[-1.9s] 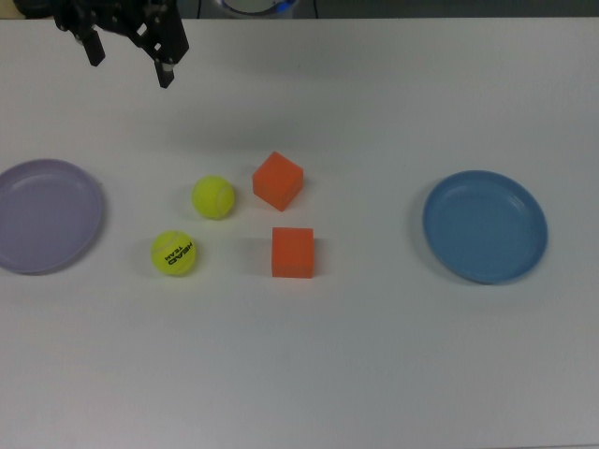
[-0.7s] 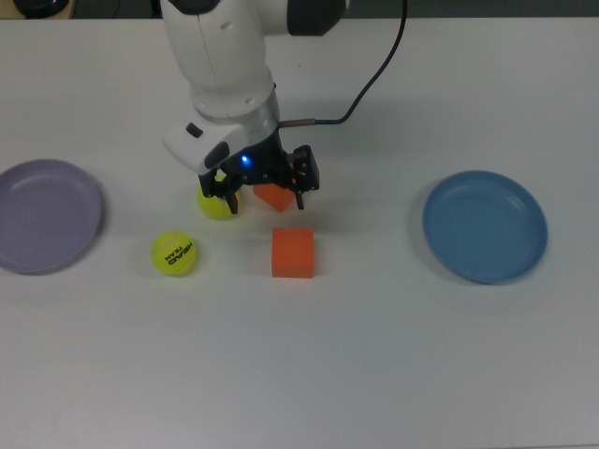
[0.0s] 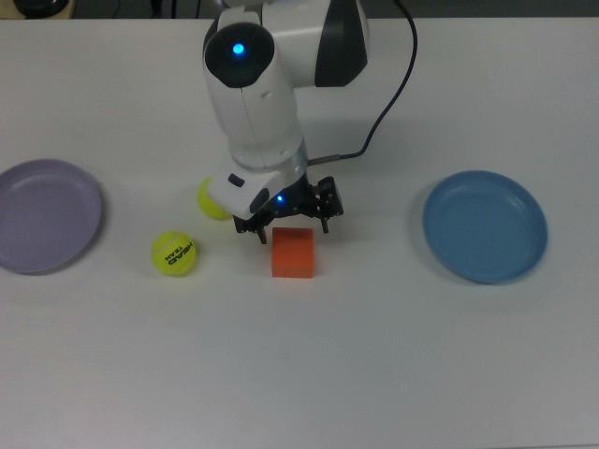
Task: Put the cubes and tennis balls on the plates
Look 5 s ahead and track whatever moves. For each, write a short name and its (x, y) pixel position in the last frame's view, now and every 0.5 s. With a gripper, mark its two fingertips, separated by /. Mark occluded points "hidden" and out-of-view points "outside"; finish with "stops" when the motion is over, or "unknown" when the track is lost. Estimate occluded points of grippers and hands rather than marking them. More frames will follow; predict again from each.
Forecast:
orange cube: (293, 253) (293, 253) (297, 254) (393, 229) (472, 210) (490, 211) stops
gripper: (267, 240)/(324, 230) (268, 252)/(323, 243) (280, 257)/(318, 253) (370, 234)/(411, 225) (452, 215)/(488, 206) (470, 217)/(505, 205) (460, 211)/(510, 192) (346, 170)/(394, 138) (260, 168)/(305, 139) (246, 174)/(289, 145) (252, 193)/(292, 164)

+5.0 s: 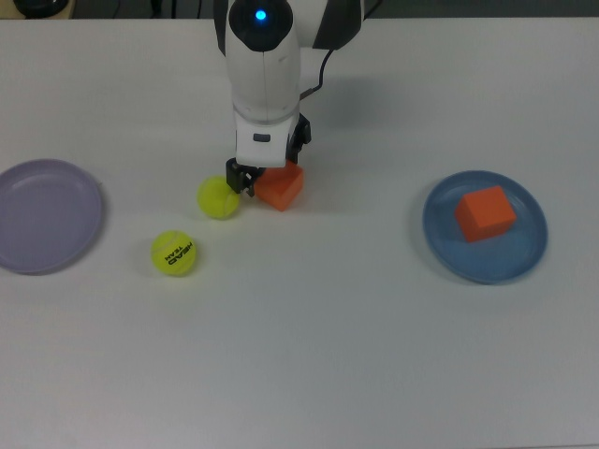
orange cube: (278, 181) (285, 181) (352, 187) (431, 184) (481, 189) (500, 187) (504, 191) stops
gripper: (252, 193)/(292, 164) (271, 191)/(298, 171) (334, 193)/(368, 177) (436, 171)/(476, 160) (463, 191)/(500, 183) (481, 189)/(519, 180) (479, 184)/(536, 171) (448, 176)/(510, 168) (284, 163)/(347, 166) (201, 165)/(260, 170) (186, 174)/(241, 180)

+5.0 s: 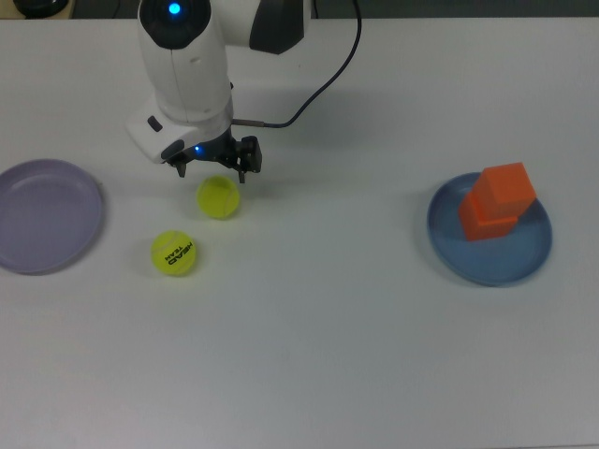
plain yellow tennis ball: (218, 197) (211, 197) (203, 198) (91, 171) (45, 172) (51, 183) (60, 181) stops
yellow tennis ball with black logo: (174, 254) (174, 254) (174, 254) (174, 254) (174, 254) (174, 254) (174, 254) (174, 254) (174, 254) (167, 253) (123, 243)
gripper: (186, 174)/(241, 180) (183, 188)/(236, 193) (198, 194)/(236, 197) (72, 164)/(111, 171) (35, 171)/(70, 180) (23, 175)/(73, 186) (85, 203)/(144, 206) (153, 232)/(209, 233) (139, 231)/(196, 233) (143, 250)/(193, 253) (123, 247)/(162, 252)

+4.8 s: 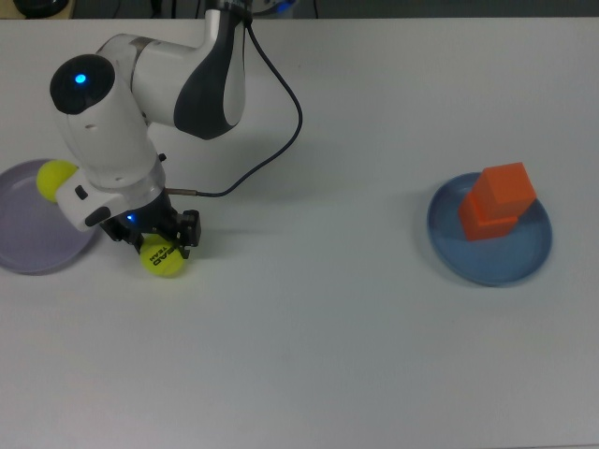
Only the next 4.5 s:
yellow tennis ball with black logo: (163, 254) (51, 223) (44, 225) (38, 227) stops
gripper: (147, 252)/(185, 255) (37, 218)/(76, 228) (17, 209)/(58, 222) (33, 162)/(90, 172) (127, 86)/(195, 93) (164, 57)/(233, 63) (168, 60)/(236, 66) stops

